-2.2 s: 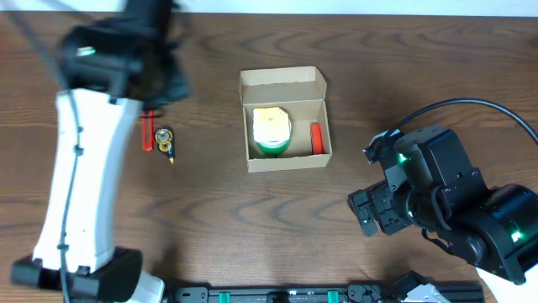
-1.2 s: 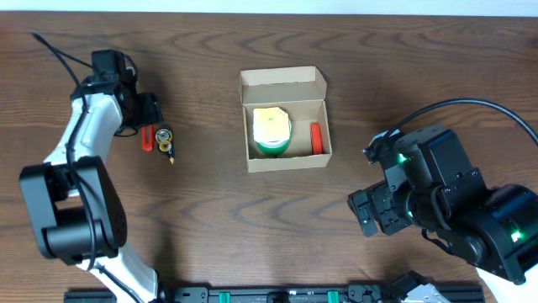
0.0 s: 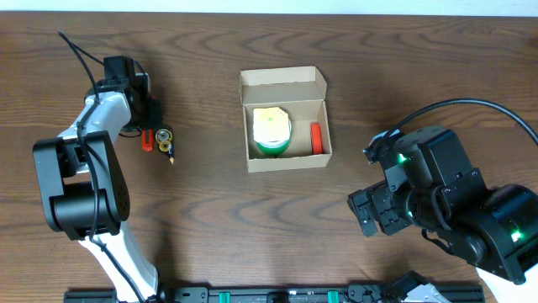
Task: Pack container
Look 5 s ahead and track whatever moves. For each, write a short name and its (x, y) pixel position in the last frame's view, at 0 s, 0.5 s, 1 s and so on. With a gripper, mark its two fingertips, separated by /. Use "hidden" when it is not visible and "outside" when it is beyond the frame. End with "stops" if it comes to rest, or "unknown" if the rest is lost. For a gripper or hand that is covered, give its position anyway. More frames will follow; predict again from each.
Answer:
red utility knife: (149, 125) (148, 122) (150, 111) (178, 96) (266, 104) (277, 126) (288, 148) (283, 152) stops
robot's left gripper: (144, 122)/(156, 121) (146, 127)/(152, 126) (137, 106)/(144, 105) (167, 84)/(174, 83) (268, 101)/(273, 105) (287, 134)/(288, 140) (291, 139)/(292, 145) (291, 134)/(292, 150) (260, 125)/(268, 145) (159, 110)/(198, 121) (140, 119)/(180, 112)

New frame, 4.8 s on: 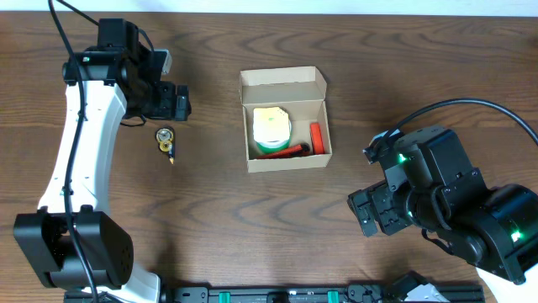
black and yellow correction tape: (166, 143) (166, 143) (166, 143) (166, 143) (166, 143) (166, 142) (174, 120) hidden hidden hidden (298, 135)
robot's left gripper: (150, 109)/(189, 111) (143, 146)/(179, 133) (143, 143)/(178, 130) (146, 143)/(180, 130) (152, 144)/(178, 135) (158, 142)/(172, 137) (168, 115)/(183, 114) (281, 102)/(295, 111) (308, 115)/(323, 119) (307, 115)/(323, 116) (302, 114)/(328, 116)

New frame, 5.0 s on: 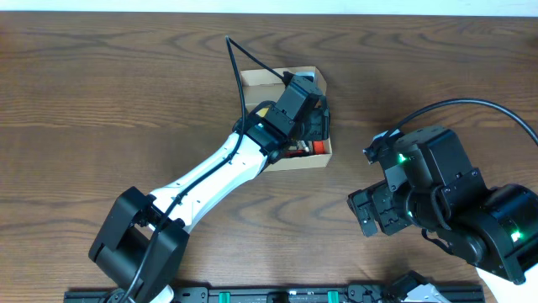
cardboard box with hinged lid: (285, 120) (285, 120) (285, 120) (285, 120) (285, 120) (284, 118) (282, 104) (278, 104) (282, 121) (284, 132) (283, 132)
robot's left gripper: (303, 114)/(328, 116) (244, 81)/(264, 79) (183, 84)/(184, 84) (212, 92)/(213, 92) (226, 84)/(226, 83) (232, 83)/(232, 83) (233, 73)/(233, 72) (236, 51)/(237, 51) (239, 73)/(239, 73) (250, 118)/(251, 118) (258, 151)/(259, 151)
robot's right gripper: (351, 202)/(398, 180) (351, 202)/(398, 180) (340, 178)/(388, 156) (361, 106)/(361, 106) (343, 92)/(343, 92) (316, 84)/(316, 84) (307, 75)/(307, 75) (305, 66)/(305, 66) (312, 76)/(312, 76) (331, 110)/(331, 110) (321, 140)/(321, 140)

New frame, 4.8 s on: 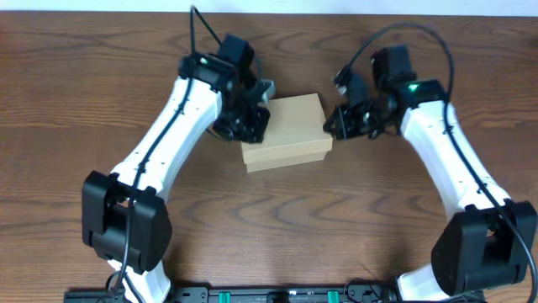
robot's left gripper: (260, 141)/(260, 142) (256, 154)/(257, 154) (220, 123)/(220, 124) (189, 135)/(190, 135) (180, 153)/(181, 153) (196, 225)/(197, 225) (182, 221)/(220, 237) (155, 204)/(199, 216) (140, 184)/(183, 187) (143, 177)/(185, 181) (143, 177)/(185, 181)
robot's right gripper: (324, 130)/(324, 130) (322, 143)/(322, 143) (346, 132)/(346, 132) (322, 137)/(322, 137) (333, 146)/(333, 146) (350, 201)/(350, 201) (330, 209)/(366, 205) stops

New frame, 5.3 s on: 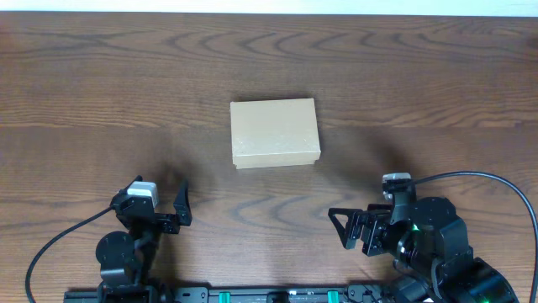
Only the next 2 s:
robot's right gripper: (331, 212)/(367, 208) (336, 192)/(370, 189) (341, 193)/(375, 191) stops

